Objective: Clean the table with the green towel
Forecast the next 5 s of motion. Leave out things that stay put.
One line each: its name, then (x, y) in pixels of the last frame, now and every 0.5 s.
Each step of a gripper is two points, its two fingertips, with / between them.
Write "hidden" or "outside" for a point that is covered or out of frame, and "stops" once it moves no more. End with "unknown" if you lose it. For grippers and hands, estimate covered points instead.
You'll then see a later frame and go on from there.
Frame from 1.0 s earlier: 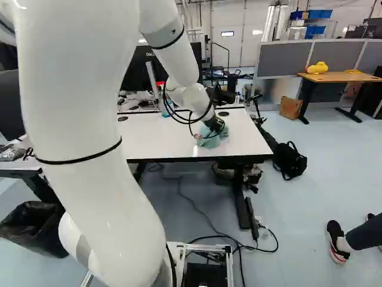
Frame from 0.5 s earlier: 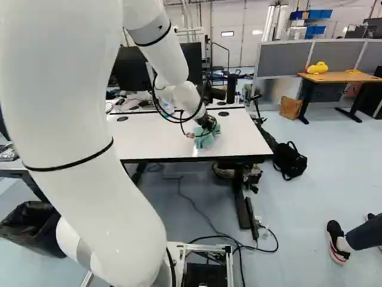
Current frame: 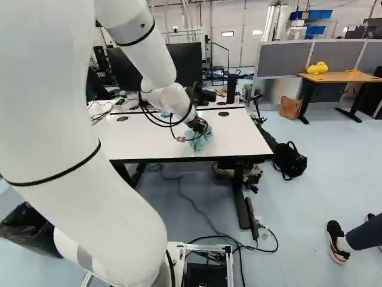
green towel: (199, 138) (196, 138) (193, 137) (185, 136) (176, 136) (168, 137) (162, 138) (163, 140) stops
robot's right gripper: (202, 133)/(205, 134) (199, 134)/(202, 135) (197, 131)/(200, 132) (188, 128)/(191, 129) (179, 128)/(182, 129) (170, 129)/(173, 129) (162, 130)/(165, 130) (159, 129)/(167, 130) (150, 128)/(174, 130) (152, 128)/(176, 130) (161, 127)/(185, 130)

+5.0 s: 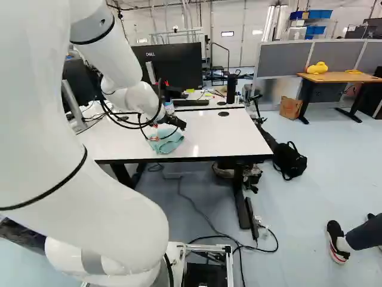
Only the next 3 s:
robot's right gripper: (161, 127)/(185, 130) (165, 127)/(189, 131) (166, 128)/(190, 131) (167, 130)/(191, 132) (167, 132)/(192, 134) (166, 135)/(191, 136) (164, 137)/(190, 137)

